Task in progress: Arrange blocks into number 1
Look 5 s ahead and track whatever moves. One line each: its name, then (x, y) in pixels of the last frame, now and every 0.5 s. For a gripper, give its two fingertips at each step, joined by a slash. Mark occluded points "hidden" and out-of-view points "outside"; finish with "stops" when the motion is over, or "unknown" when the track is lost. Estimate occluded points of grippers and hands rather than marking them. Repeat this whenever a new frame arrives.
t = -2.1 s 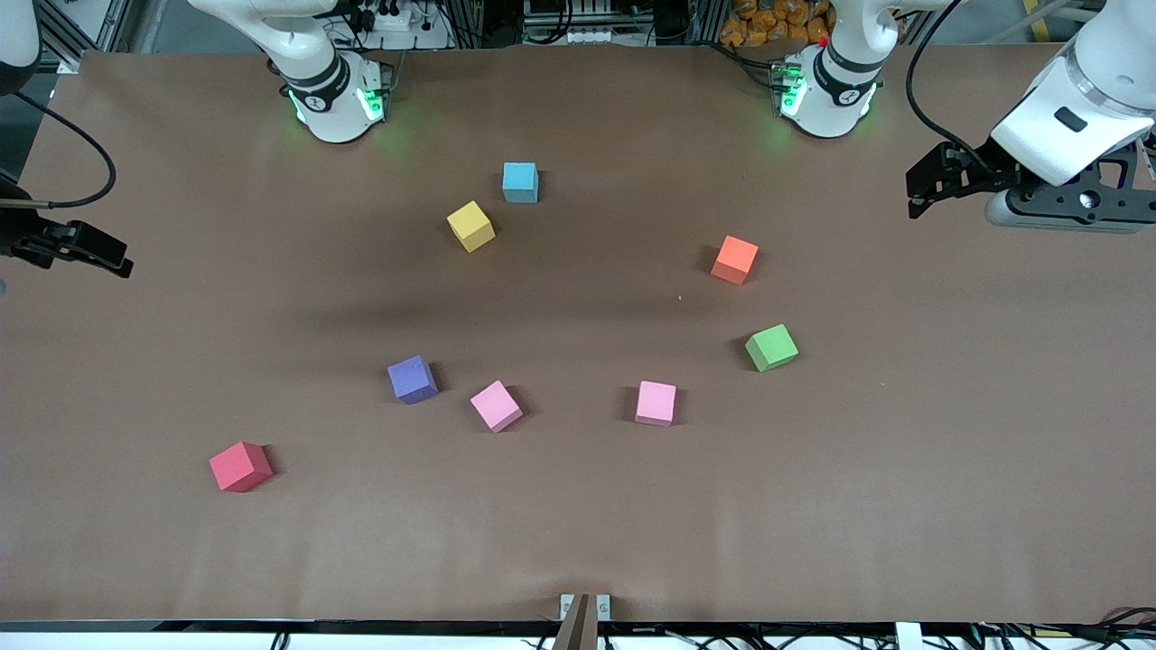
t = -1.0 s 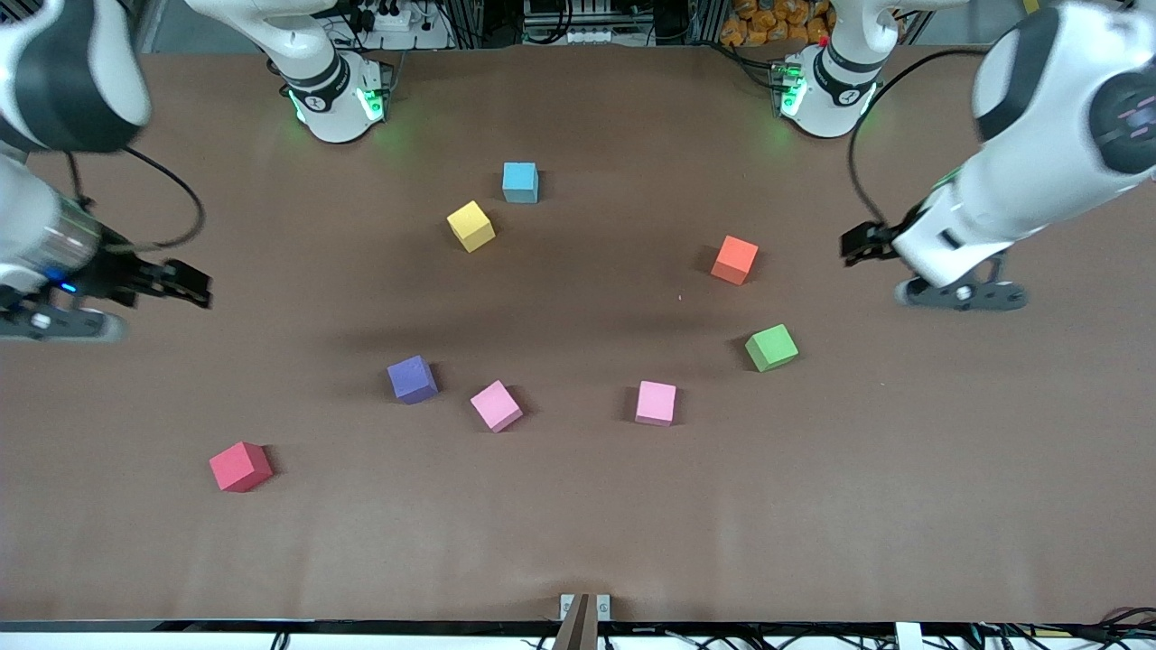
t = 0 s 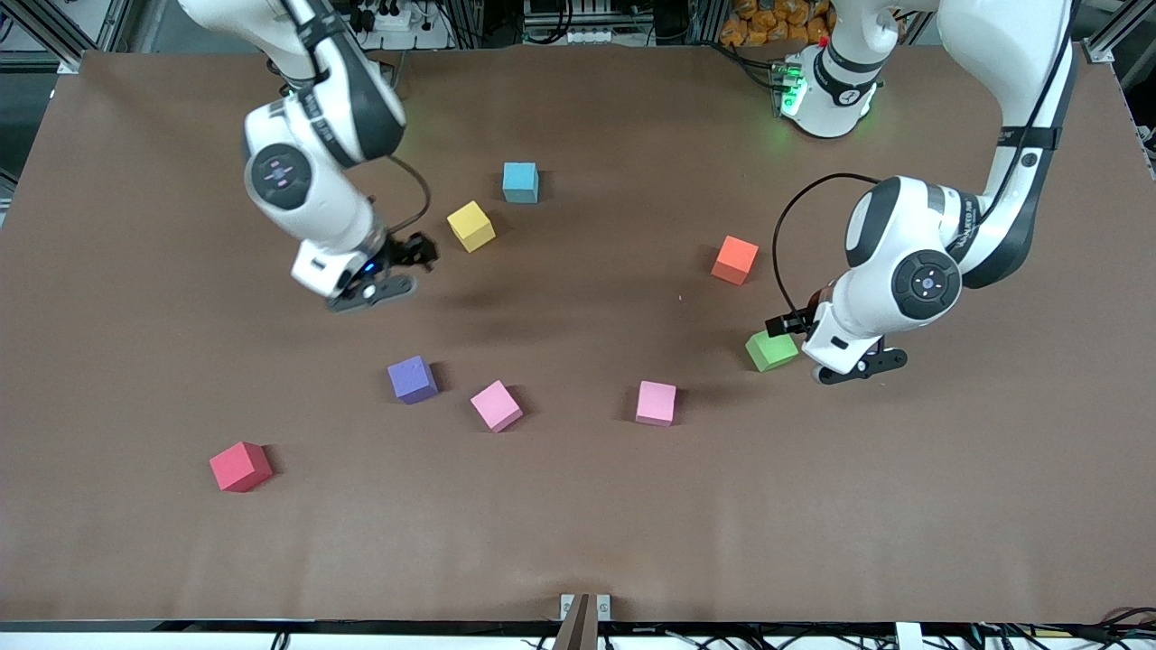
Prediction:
light blue block: (520, 182) (520, 182) (520, 182) (520, 182) (520, 182) (520, 183) (520, 186) (524, 191) (534, 204) (536, 255) (536, 274)
robot's left gripper: (777, 330)/(828, 317) (765, 346)/(811, 327) (752, 359)/(794, 339) (747, 359)/(789, 340) (747, 359)/(789, 340) (752, 356)/(785, 342) (756, 357)/(784, 346) (759, 360)/(786, 349) (762, 367)/(790, 355) (756, 367)/(785, 356) (750, 362)/(779, 351)
robot's right gripper: (379, 279)/(429, 265) (447, 218)/(495, 210) (485, 192)/(531, 181) (489, 187)/(532, 177) (493, 179)/(536, 171) (495, 175)/(538, 169) (496, 178)/(538, 173) (509, 178)/(536, 179) (522, 195)/(547, 194) (525, 257)/(551, 255) (519, 270)/(554, 269)

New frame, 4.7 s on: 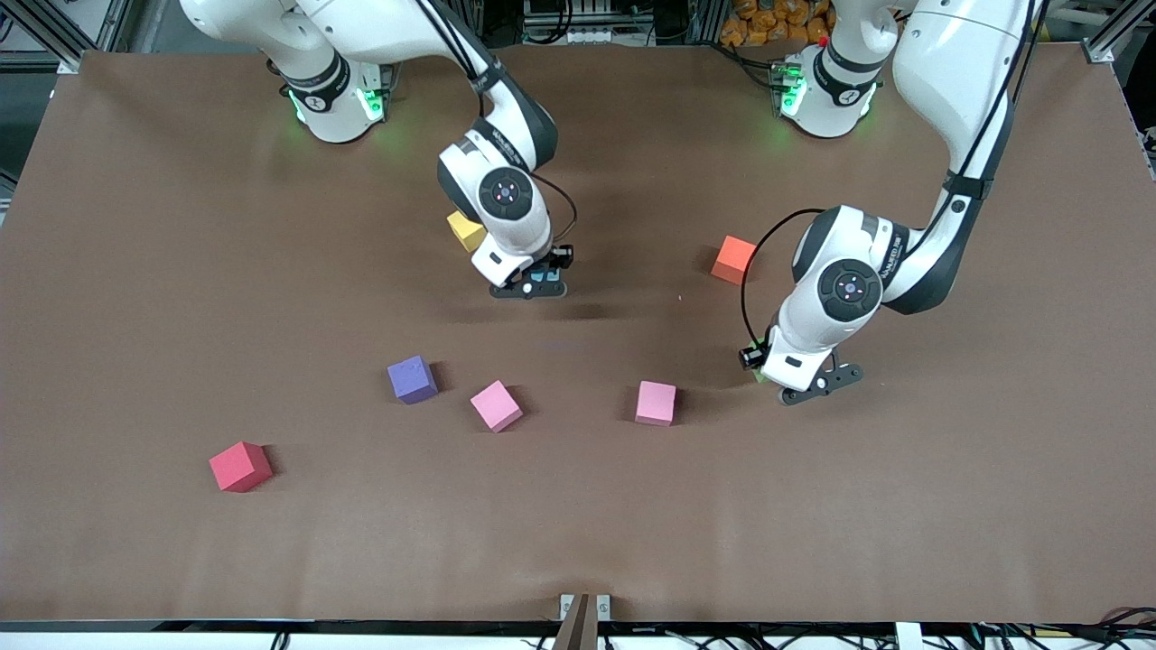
green block: (769, 359) (763, 355) (757, 350) (638, 240) (593, 207) (550, 198) (539, 216) (538, 225) (536, 234) stops
robot's left gripper: (753, 365)/(782, 354) (749, 361)/(778, 351) (739, 351)/(768, 342) (657, 286)/(688, 281) (558, 192)/(587, 189) (528, 197)/(556, 195) (528, 211)/(555, 210) (534, 227)/(561, 227) (528, 234)/(555, 233) (528, 240)/(555, 239) (527, 244)/(553, 242)
robot's right gripper: (526, 270)/(553, 269) (512, 272)/(557, 271) (471, 254)/(519, 244) (445, 234)/(487, 214) (383, 254)/(429, 231) (344, 268)/(389, 246) (344, 270)/(389, 248) (345, 280)/(391, 258) (347, 347)/(395, 329) (354, 384)/(402, 368) (387, 384)/(433, 383)

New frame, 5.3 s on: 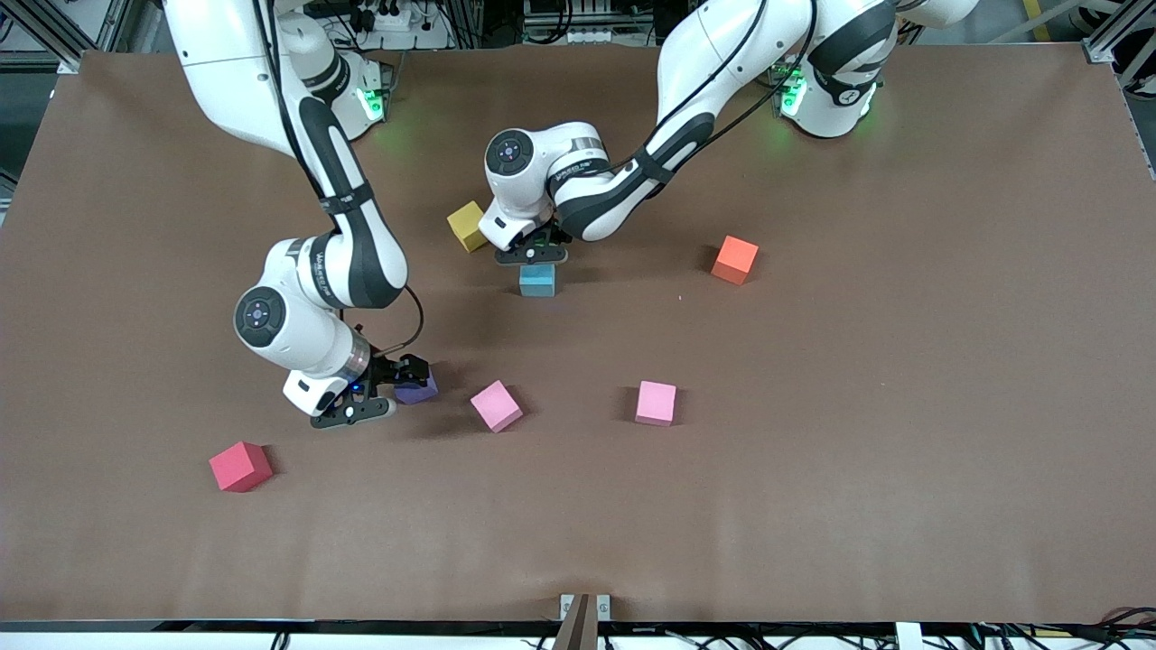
purple block: (412, 379) (412, 379) (412, 380) (410, 380) (403, 378) (411, 370) (441, 351) (480, 329) (504, 315) (529, 302) (535, 298)
robot's left gripper: (527, 247)/(554, 245) (527, 249)/(554, 247) (526, 251)/(553, 250) (525, 253)/(553, 250) (510, 253)/(554, 247) (509, 245)/(555, 237) (566, 301)/(615, 288) (633, 369)/(686, 367) (627, 390)/(677, 396) (644, 397)/(694, 406) (634, 393)/(683, 403)
robot's right gripper: (377, 392)/(423, 382) (384, 390)/(429, 376) (392, 385)/(436, 370) (391, 385)/(429, 372) (388, 385)/(416, 377) (388, 366)/(416, 361) (413, 348)/(441, 345) (470, 320)/(499, 320) (510, 300)/(539, 300) (518, 295)/(546, 294) (510, 294)/(556, 294)

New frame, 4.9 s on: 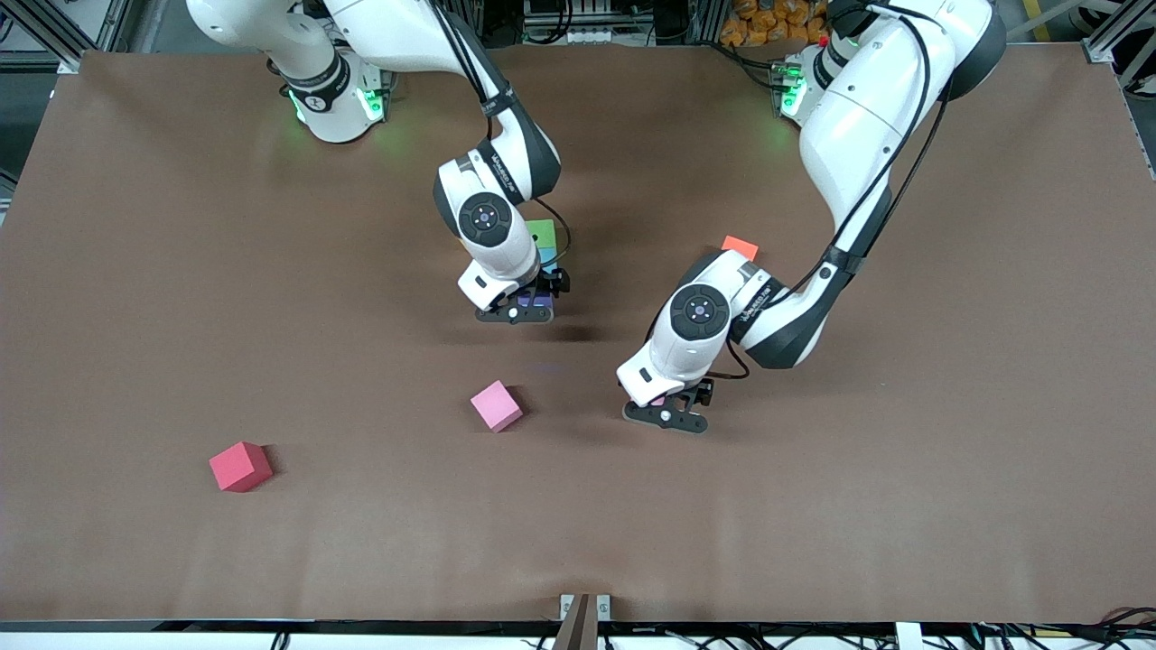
pink block: (656, 403) (656, 403) (656, 403) (656, 403) (659, 404) (667, 400) (674, 381) hidden (585, 177) (547, 166) (538, 188)
yellow block: hidden (471, 226) (471, 226) (471, 226) (471, 226) (472, 226) (473, 226) (468, 227) (431, 231) (413, 239) (402, 273)
robot's left gripper: (635, 393)/(684, 403) (635, 397)/(684, 407) (635, 402)/(685, 410) (629, 403)/(677, 409) (638, 414)/(671, 415) (645, 416)/(676, 414) (635, 360)/(666, 358) (594, 253)/(624, 250) (572, 182)/(599, 178) (530, 163)/(558, 158) (523, 195)/(551, 190)
robot's right gripper: (512, 293)/(555, 292) (454, 297)/(503, 292) (421, 257)/(467, 243) (447, 231)/(489, 213) (455, 228)/(494, 207) (454, 229)/(493, 207) (456, 231)/(493, 210) (460, 230)/(485, 218) (417, 227)/(445, 217) (393, 233)/(422, 225) (382, 269)/(412, 262)

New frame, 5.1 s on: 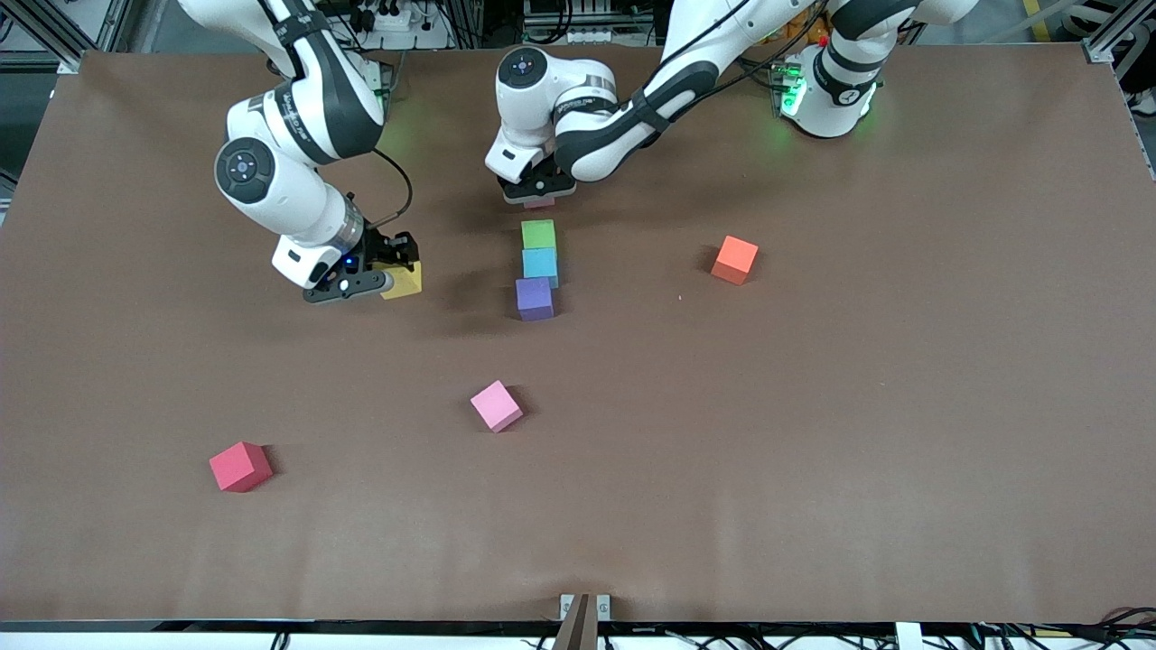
yellow block: (401, 278) (396, 295) (398, 302) (403, 314) (411, 335) (405, 338) (400, 341) (443, 341) (492, 341) (517, 337) (530, 333)
robot's left gripper: (522, 196)/(550, 191) (520, 208)/(548, 203) (524, 216)/(551, 211) (521, 222)/(548, 216) (516, 227)/(557, 218) (517, 213)/(559, 204) (518, 213)/(564, 201) (600, 295)/(650, 281) (723, 367)/(776, 355) (746, 373)/(800, 362) (753, 373)/(807, 363)
robot's right gripper: (381, 273)/(411, 266) (376, 290)/(407, 283) (377, 297)/(408, 290) (382, 309)/(413, 303) (389, 331)/(421, 324) (385, 333)/(416, 326) (378, 335)/(409, 329) (410, 338)/(442, 332) (472, 338)/(503, 336) (501, 333)/(532, 331) (514, 334)/(545, 332)

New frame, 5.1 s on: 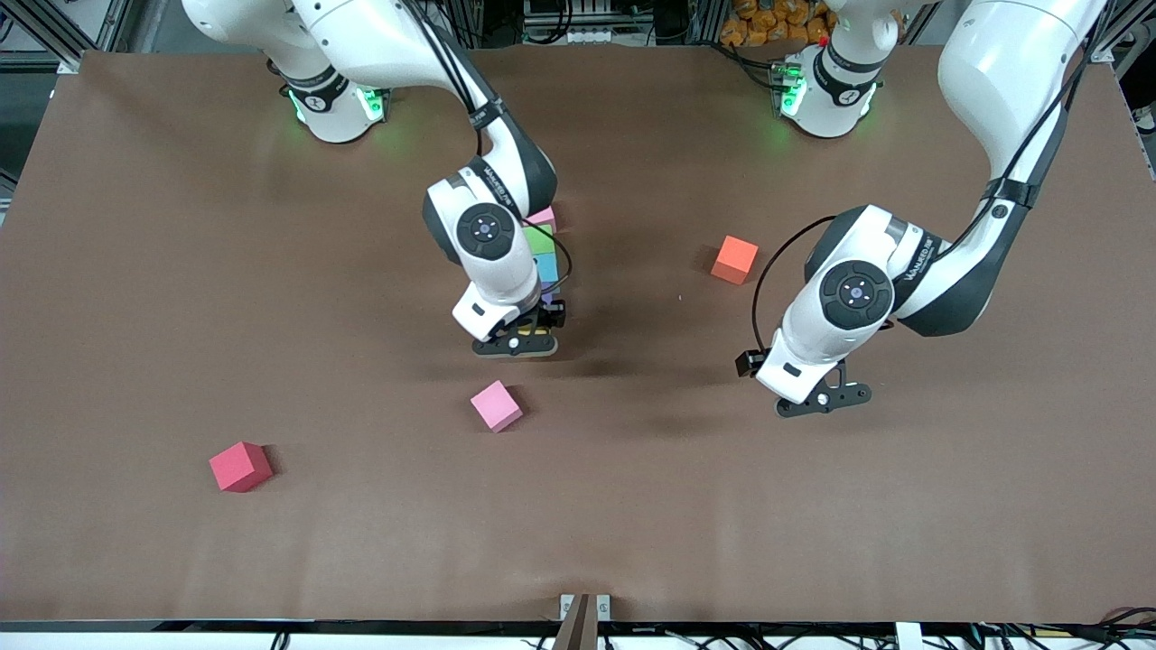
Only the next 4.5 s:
robot's left gripper: (753, 373)/(807, 363) (754, 371)/(808, 360) (755, 370)/(808, 359) (755, 370)/(808, 359) (776, 377)/(831, 364) (817, 360)/(878, 348) (847, 334)/(915, 327) (899, 277)/(972, 273) (932, 254)/(1009, 250) (957, 246)/(1035, 241)
robot's right gripper: (516, 332)/(547, 330) (518, 323)/(548, 321) (522, 315)/(556, 312) (504, 318)/(553, 316) (439, 348)/(491, 339) (345, 363)/(399, 345) (191, 339)/(256, 343) (73, 296)/(141, 308) (50, 254)/(119, 268) (46, 247)/(115, 261)

